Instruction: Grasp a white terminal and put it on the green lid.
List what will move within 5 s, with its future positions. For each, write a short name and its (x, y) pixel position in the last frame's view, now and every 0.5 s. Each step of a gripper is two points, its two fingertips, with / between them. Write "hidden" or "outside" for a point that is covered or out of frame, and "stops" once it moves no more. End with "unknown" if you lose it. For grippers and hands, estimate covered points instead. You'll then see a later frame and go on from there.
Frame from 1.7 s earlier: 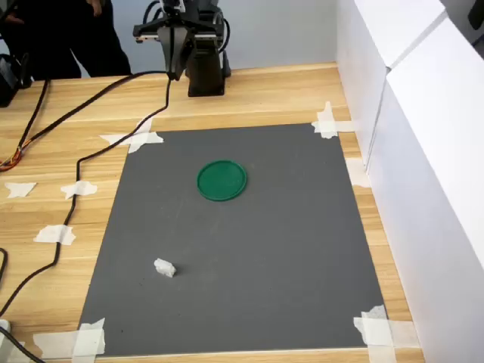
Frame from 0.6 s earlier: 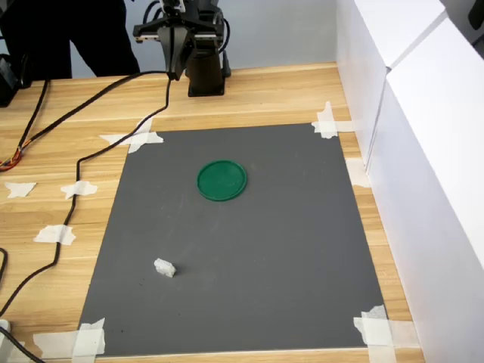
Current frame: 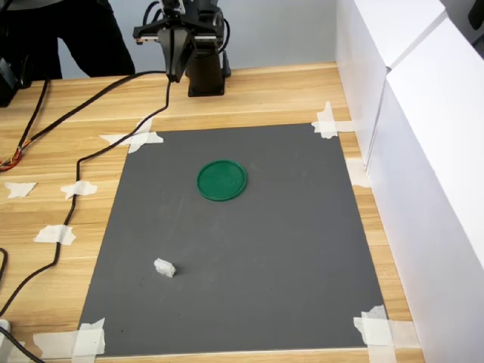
white terminal: (165, 268) (165, 268) (165, 268) (165, 268) (165, 268) (165, 268) (165, 268) (174, 248) (198, 198) (218, 157) (221, 162)
gripper: (176, 80)/(176, 80) (162, 99)/(162, 99) (146, 147)/(146, 147) (142, 194)/(135, 195) (180, 211)/(128, 225) (181, 244)/(129, 260) (194, 255)/(146, 272) (184, 258)/(157, 268) (181, 237)/(163, 244) (227, 144)/(212, 152) (229, 163)/(216, 170)

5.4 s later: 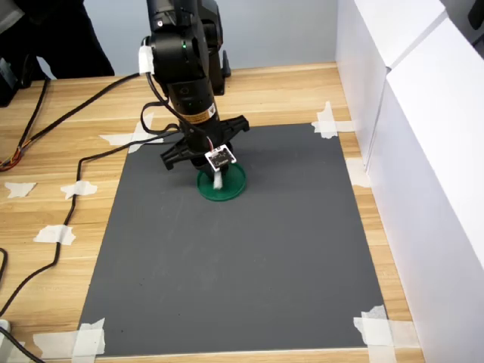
white terminal: (218, 180) (213, 219) (206, 222) (206, 222) (206, 222) hidden hidden hidden hidden (207, 168) (211, 172)
gripper: (222, 170)/(210, 176) (232, 163)/(195, 182) (225, 156)/(182, 171) (214, 176)/(166, 190) (231, 204)/(186, 220) (231, 209)/(187, 224) (231, 211)/(189, 225) (214, 217)/(197, 223) (215, 211)/(198, 216) (215, 158)/(198, 163) (219, 168)/(203, 173)

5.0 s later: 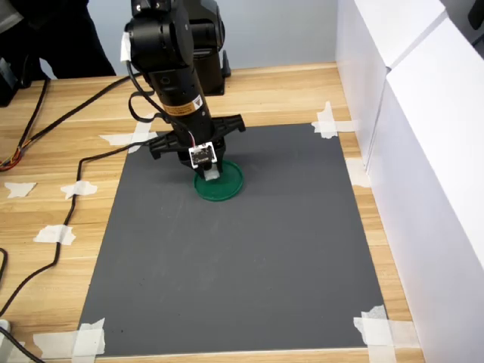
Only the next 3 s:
gripper: (219, 168)/(203, 173) (223, 170)/(208, 176) (235, 168)/(198, 182) (216, 129)/(191, 137) (164, 58)/(164, 58) (163, 77)/(163, 77) (170, 90)/(170, 90)

